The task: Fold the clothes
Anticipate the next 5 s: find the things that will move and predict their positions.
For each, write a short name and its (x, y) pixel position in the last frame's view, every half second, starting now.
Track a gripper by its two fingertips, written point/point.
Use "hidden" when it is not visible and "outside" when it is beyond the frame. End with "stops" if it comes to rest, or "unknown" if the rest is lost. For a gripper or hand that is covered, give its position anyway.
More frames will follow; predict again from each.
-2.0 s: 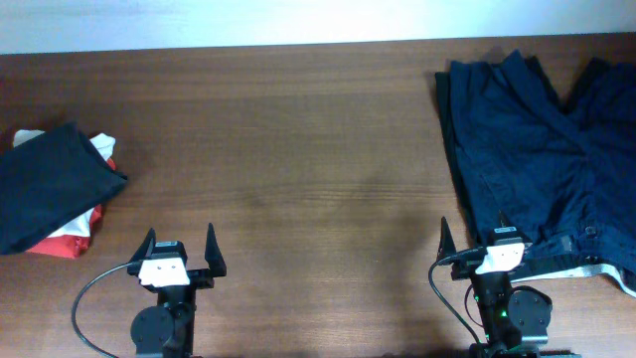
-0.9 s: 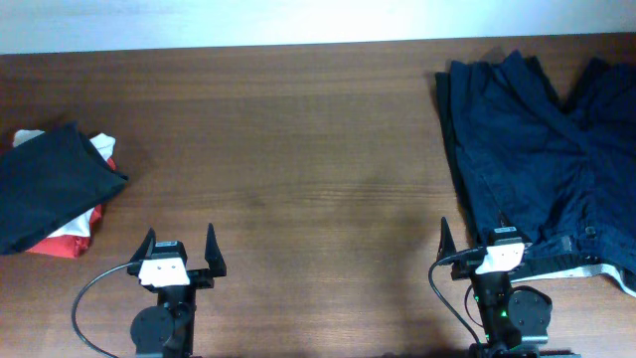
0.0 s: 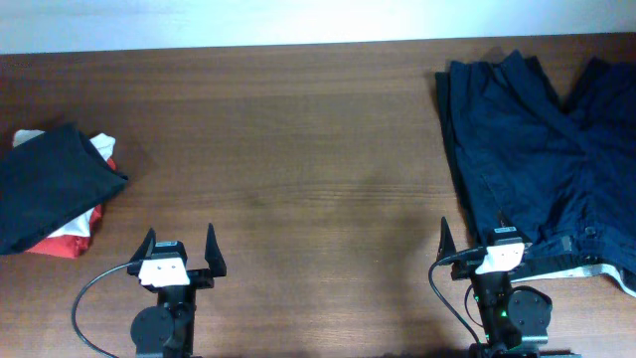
navy blue shorts: (555, 161) (555, 161) (555, 161) (555, 161) (555, 161) (555, 161) (555, 161) (555, 161) (550, 159) (516, 158) (451, 181)
black shorts: (552, 174) (552, 174) (552, 174) (552, 174) (552, 174) (552, 174) (552, 174) (552, 174) (552, 174) (548, 177) (530, 189)
robot's left gripper: (154, 231)/(208, 226) (153, 230)/(208, 226) (147, 218)/(203, 213) (147, 194)/(203, 189) (146, 184)/(203, 180) (146, 184)/(203, 180) (146, 184)/(203, 180) (146, 184)/(203, 180) (146, 184)/(202, 179) (146, 181)/(202, 176) (159, 179)/(214, 177)
robot's right gripper: (444, 219)/(497, 212) (443, 219)/(496, 213) (447, 212)/(500, 205) (437, 189)/(487, 181) (463, 187)/(511, 192) (461, 195)/(496, 198) (467, 192)/(488, 194) (465, 197)/(485, 199) (491, 172)/(492, 172) (439, 144)/(440, 144) (314, 195)/(341, 182)

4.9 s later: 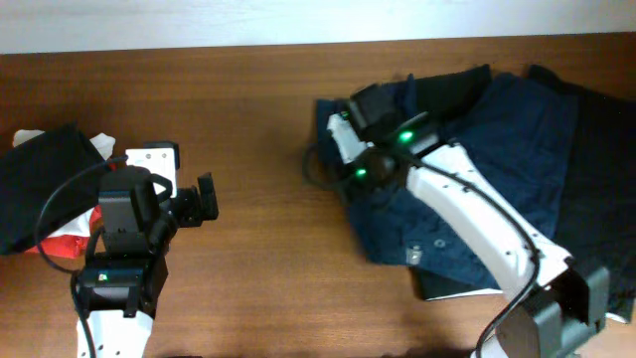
navy blue shorts: (452, 181) (446, 183) (429, 183) (372, 179) (316, 176) (292, 178) (291, 186) stops
black shorts: (532, 189) (524, 189) (510, 191) (468, 203) (426, 214) (431, 217) (466, 215) (502, 213) (505, 213) (514, 218) (541, 237)
robot's left gripper: (153, 180)/(208, 177) (216, 192)/(258, 191) (309, 223)/(343, 232) (323, 235)/(323, 235) (174, 153)/(174, 153) (166, 147)/(166, 147) (154, 142)/(154, 142) (151, 156)/(151, 156) (154, 165)/(154, 165) stops
robot's right gripper: (337, 189)/(344, 186) (388, 166)/(435, 164) (457, 167)/(505, 182) (477, 172)/(516, 181) (456, 182)/(461, 183) (403, 228)/(407, 228) (507, 222)/(511, 225) (541, 164)/(551, 170) (413, 126)/(420, 126) (444, 139)/(448, 139) (572, 184)/(582, 191)

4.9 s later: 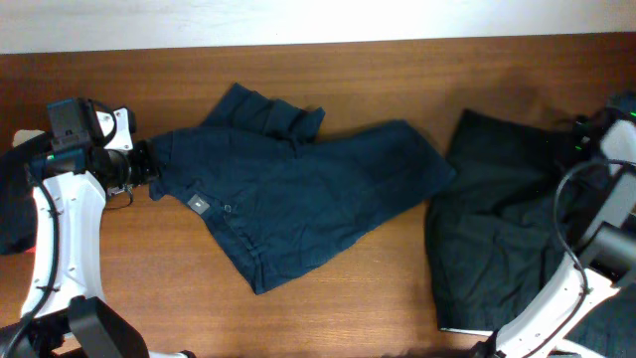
navy blue shorts: (290, 188) (286, 192) (282, 195) (282, 195) (282, 194) (280, 191) (276, 162) (271, 154) stops
robot's left gripper: (154, 165)/(154, 165) (154, 166)/(154, 166) (144, 221)/(144, 221) (142, 217)/(142, 217) (142, 217)/(142, 217) (143, 211)/(143, 211) (116, 118)/(156, 105) (173, 210)/(212, 190) (189, 243)/(226, 218) (224, 265)/(257, 236) (228, 272)/(246, 237)
robot's right gripper: (564, 178)/(571, 183) (525, 109)/(548, 118) (325, 109)/(351, 95) (285, 105)/(319, 96) (276, 105)/(302, 107) (295, 107)/(295, 107) (394, 36)/(433, 49) (441, 97)/(485, 111) (446, 158)/(492, 175) (408, 176)/(452, 188) (408, 177)/(452, 187)

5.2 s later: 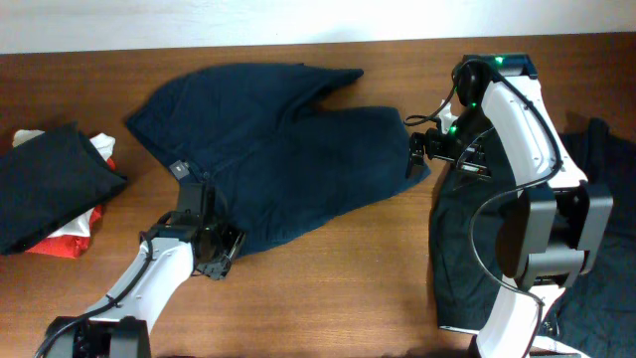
navy blue shorts: (270, 154) (269, 158) (263, 167) (261, 169) (270, 165) (290, 181) (298, 190) (278, 193) (273, 196) stops
robot's left gripper: (229, 261)/(240, 237) (231, 257)/(231, 257) (198, 264)/(198, 264) (196, 265)/(196, 265) (185, 232)/(185, 232) (170, 236)/(170, 236) (165, 201)/(165, 201) (162, 208)/(173, 200) (118, 205)/(159, 171) (145, 223)/(186, 194) (152, 199)/(190, 173)
robot's right gripper: (408, 177)/(452, 187) (401, 169)/(444, 181) (384, 217)/(420, 231) (393, 211)/(394, 212) (421, 189)/(421, 189) (452, 145)/(453, 145) (406, 101)/(406, 101) (362, 107)/(378, 105) (378, 143)/(397, 140) (377, 173)/(399, 170) (387, 168)/(387, 168)

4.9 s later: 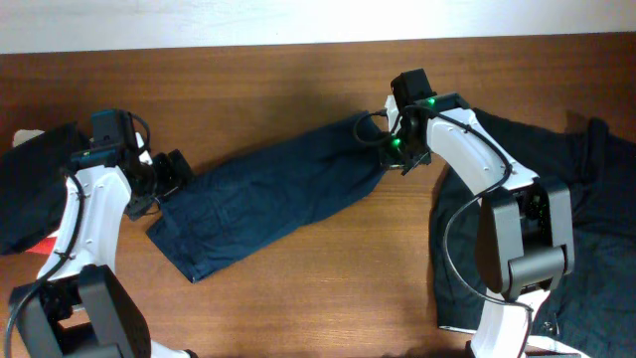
navy blue shorts: (271, 196) (293, 207) (297, 206) (297, 206) (296, 204) (300, 193) (306, 174) (312, 156) (309, 149) (319, 162) (327, 174)
robot's left gripper: (152, 201)/(189, 175) (190, 179)/(200, 174) (199, 189)/(221, 177) (201, 174)/(201, 174) (204, 173)/(204, 173) (198, 150)/(198, 150) outside (187, 121)/(187, 121) (201, 193)/(201, 193) (195, 228)/(195, 228) (194, 210)/(194, 210)
robot's right gripper: (384, 164)/(387, 164) (417, 210)/(418, 210) (414, 171)/(438, 178) (398, 166)/(418, 174) (393, 177)/(406, 184) (406, 128)/(406, 128) outside (461, 84)/(461, 84) (455, 169)/(456, 169) (485, 169)/(486, 169) (458, 123)/(459, 124)

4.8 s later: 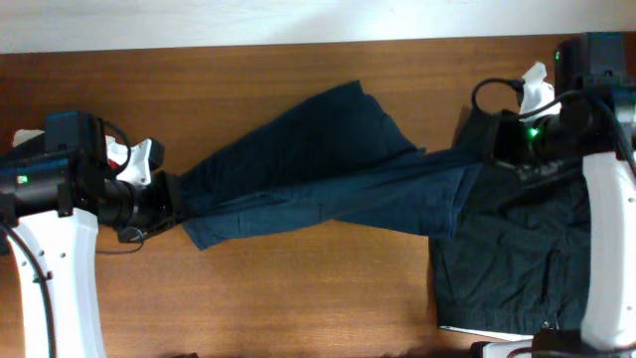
navy blue shorts: (332, 174) (320, 175) (307, 177) (293, 178) (281, 180) (282, 182) (287, 191) (296, 199) stops
robot's left gripper: (194, 213)/(194, 213) (197, 210)/(197, 210) (192, 195)/(192, 195) (179, 201)/(181, 198) (178, 196)/(180, 193) (178, 197)/(180, 194) (173, 195)/(175, 192) (171, 192)/(173, 189) (173, 196)/(180, 187) stops
robot's right gripper: (482, 154)/(483, 154) (435, 112)/(435, 112) (405, 95)/(405, 95) (419, 88)/(423, 88) (385, 119)/(391, 119) (387, 140)/(395, 140) (412, 190)/(413, 190) (412, 170)/(441, 174) (368, 211)/(393, 214) (390, 199)/(415, 206) (394, 196)/(395, 196)

